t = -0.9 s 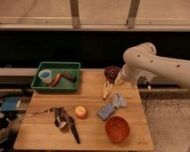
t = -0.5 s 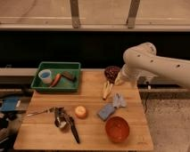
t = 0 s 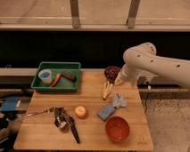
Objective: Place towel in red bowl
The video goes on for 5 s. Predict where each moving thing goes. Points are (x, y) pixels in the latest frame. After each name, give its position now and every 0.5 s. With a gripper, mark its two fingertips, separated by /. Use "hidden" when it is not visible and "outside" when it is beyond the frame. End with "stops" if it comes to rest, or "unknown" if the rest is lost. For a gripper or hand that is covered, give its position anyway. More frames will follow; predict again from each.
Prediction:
robot's right gripper: (117, 83)/(135, 86) (117, 83)/(135, 86) (117, 83)/(135, 86) (118, 81)/(136, 85) (118, 77)/(136, 81) (118, 77)/(136, 80) (115, 86)/(132, 90) (113, 93)/(129, 97) (110, 97)/(125, 101) (112, 100)/(123, 103) (118, 100)/(119, 100)

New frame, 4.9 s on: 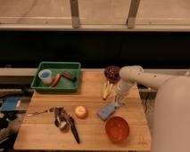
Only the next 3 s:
light blue towel: (119, 102) (120, 100) (121, 102) (121, 112) (121, 122) (120, 129) (117, 130)
robot's right gripper: (117, 100)/(120, 101) (120, 95)/(121, 95) (122, 96)/(123, 96) (123, 107)/(124, 107) (120, 117)/(125, 118) (113, 122)/(131, 124) (111, 122)/(134, 125)

